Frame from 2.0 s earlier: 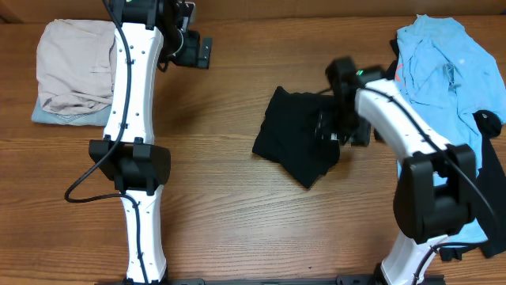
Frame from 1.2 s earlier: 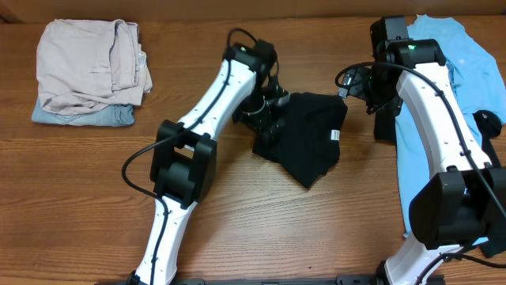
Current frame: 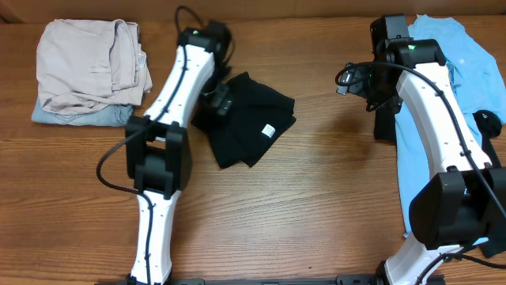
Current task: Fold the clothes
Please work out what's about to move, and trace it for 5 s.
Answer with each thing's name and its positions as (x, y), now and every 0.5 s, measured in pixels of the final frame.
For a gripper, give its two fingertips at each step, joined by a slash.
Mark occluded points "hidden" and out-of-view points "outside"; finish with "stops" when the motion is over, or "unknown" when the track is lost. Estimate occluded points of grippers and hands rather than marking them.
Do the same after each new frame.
folded black garment with white tag: (245, 119) (245, 119) (245, 119) (227, 112) (205, 100) (184, 74) (129, 69) (74, 65) (32, 63) (48, 65) (75, 62)
robot's left gripper: (189, 96)/(220, 113) (256, 112)/(278, 138) (258, 124)/(279, 150) (240, 118)/(254, 130) (223, 116)/(225, 117) (174, 49)/(177, 50) (84, 37)/(88, 37) (29, 30)/(33, 31) (18, 36)/(22, 36) (43, 49)/(47, 49) (78, 37)/(94, 36)

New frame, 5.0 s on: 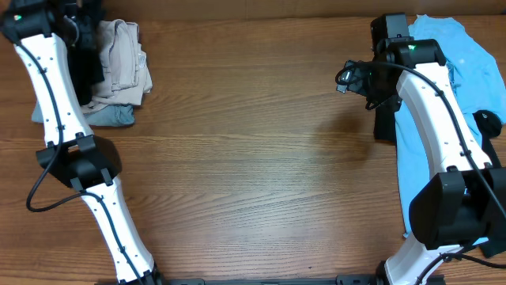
folded black garment with white tag: (75, 62) (81, 60) (86, 59) (92, 58) stops
robot's left gripper: (78, 37)/(94, 36) (84, 39)/(122, 38) (57, 22)/(104, 21) (54, 20)/(102, 20) (54, 20)/(102, 20) (54, 20)/(102, 20) (54, 20)/(102, 20) (54, 20)/(102, 20) (54, 20)/(102, 20) (54, 20)/(102, 20) (61, 22)/(108, 22)
robot's right gripper: (343, 90)/(379, 103) (343, 90)/(379, 103) (356, 64)/(397, 76) (406, 87)/(464, 103) (417, 106)/(477, 121) (389, 72)/(441, 83) (370, 137)/(412, 141) (363, 161)/(401, 163) stops

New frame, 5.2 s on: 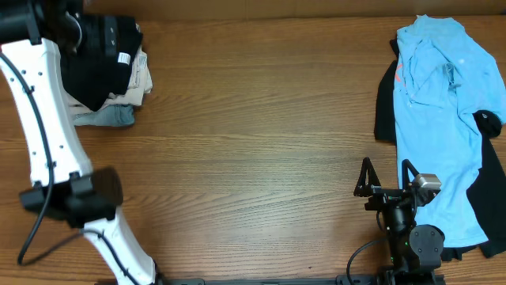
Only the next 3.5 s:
robot's left gripper: (74, 47)/(120, 47) (82, 129)/(133, 128) (102, 144)/(152, 146) (127, 161)/(173, 165) (129, 166)/(173, 168) stops

